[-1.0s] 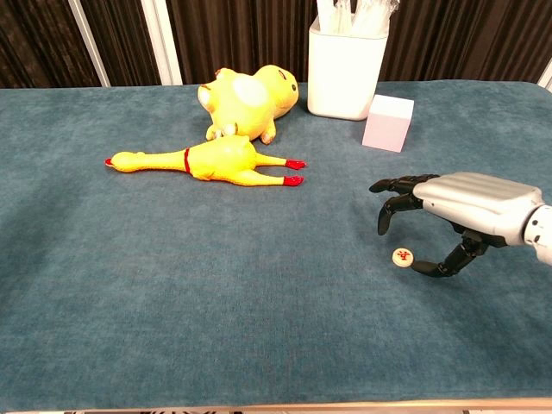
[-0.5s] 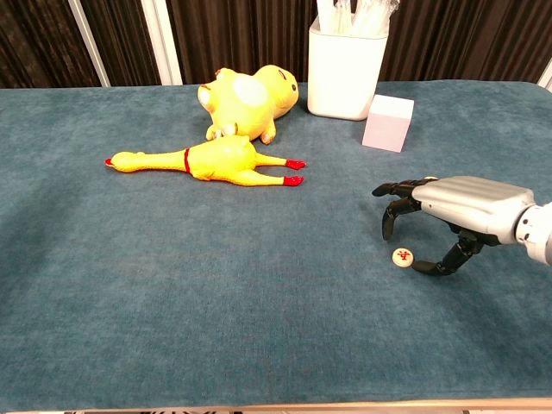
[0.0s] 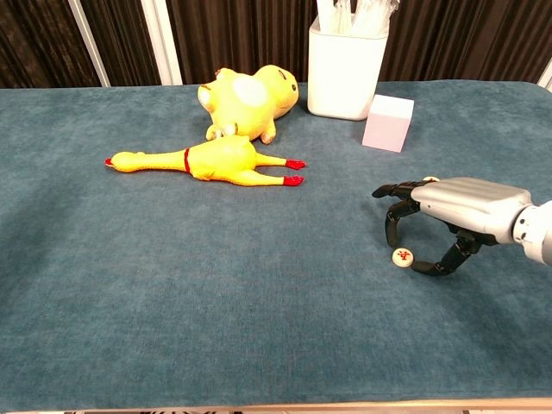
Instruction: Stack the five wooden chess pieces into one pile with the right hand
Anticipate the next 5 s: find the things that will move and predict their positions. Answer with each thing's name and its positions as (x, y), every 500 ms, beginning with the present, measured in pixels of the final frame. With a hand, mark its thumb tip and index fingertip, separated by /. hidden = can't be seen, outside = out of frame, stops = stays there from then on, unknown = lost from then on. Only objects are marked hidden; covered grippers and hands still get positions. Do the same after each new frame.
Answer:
round wooden chess piece: (403, 257) (403, 257) (403, 257) (403, 257) (403, 258) (412, 233) (436, 184) (442, 168) (434, 170) (437, 176) (438, 177)
silver and black robot hand: (414, 266)/(393, 246) (411, 267)/(393, 248) (410, 267)/(393, 248) (410, 265)/(398, 250) (410, 265)/(398, 250) (420, 241)/(406, 225) (444, 191)/(430, 176) (449, 174)/(438, 161) (440, 175)/(429, 163) (442, 181)/(432, 169) (444, 182)/(433, 170)

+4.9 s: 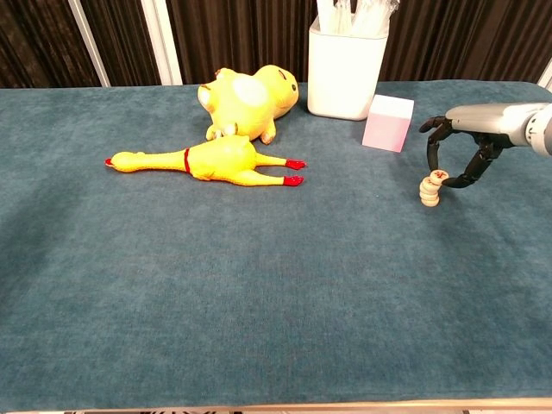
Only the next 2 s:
silver and black robot hand: (444, 182)/(434, 170) (442, 182)/(431, 170) (438, 182)/(426, 169) (457, 164)/(438, 139) (521, 136)/(485, 76)

